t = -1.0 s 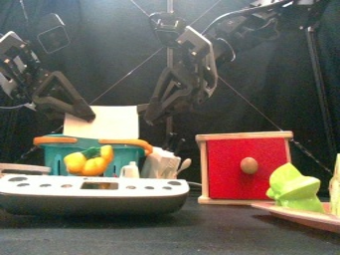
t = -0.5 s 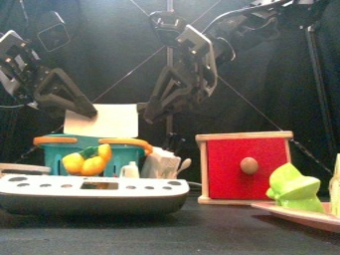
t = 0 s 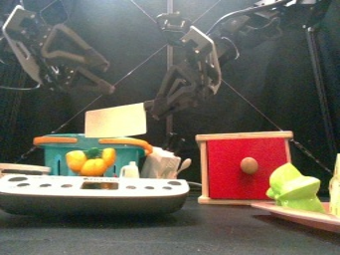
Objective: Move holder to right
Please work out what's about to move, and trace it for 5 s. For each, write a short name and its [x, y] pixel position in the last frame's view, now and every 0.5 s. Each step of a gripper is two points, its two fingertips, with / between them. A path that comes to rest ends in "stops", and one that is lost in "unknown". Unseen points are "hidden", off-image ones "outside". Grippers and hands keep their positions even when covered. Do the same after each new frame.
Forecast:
toy cleaver with black handle: [122, 119] [142, 103] [155, 111] [168, 118] [182, 127] [193, 130] [199, 123] [203, 116] [210, 123] [209, 129] [208, 132]
left gripper: [108, 67]/[113, 90] [108, 41]/[109, 63] [113, 59]/[109, 78] [118, 78]/[110, 92] [128, 98]/[117, 107] [143, 130]/[135, 133] [154, 146]/[142, 150] [160, 149]/[146, 153] [154, 145]/[141, 149] [159, 151]/[147, 154] [160, 150]/[147, 154]
right gripper: [154, 116]/[158, 118] [167, 96]/[172, 99] [175, 102]/[180, 105] [183, 108]/[188, 111] [192, 117]/[198, 119] [206, 120]/[212, 122] [213, 112]/[219, 115] [219, 106]/[225, 109] [223, 113]/[228, 116] [220, 120]/[226, 122] [221, 124]/[226, 126]

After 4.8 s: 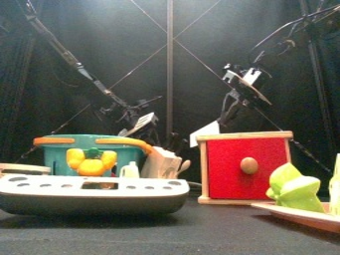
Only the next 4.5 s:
toy cleaver with black handle: [208, 132] [209, 132] [205, 129] [203, 124] [202, 123] [202, 123] [203, 123] stops
wooden knife holder: [161, 168] [162, 168] [163, 168] [165, 168] [165, 168] [164, 168] [164, 168] [164, 168] [167, 168] [169, 168]
teal basket with orange handles: [92, 161] [92, 161] [91, 161] [93, 161] [92, 159] [91, 157] [77, 161] stops
left gripper: [159, 151]/[147, 154] [160, 150]/[148, 154] [161, 149]/[149, 154] [162, 148]/[152, 154] [159, 150]/[150, 156] [156, 153]/[147, 160] [155, 151]/[149, 158] [156, 154]/[150, 162] [160, 161]/[152, 169] [162, 164]/[155, 172]
right gripper: [220, 123]/[226, 125] [221, 124]/[226, 126] [218, 120]/[223, 122] [215, 115]/[220, 118] [215, 114]/[220, 116] [215, 114]/[220, 116] [216, 113]/[222, 116] stops

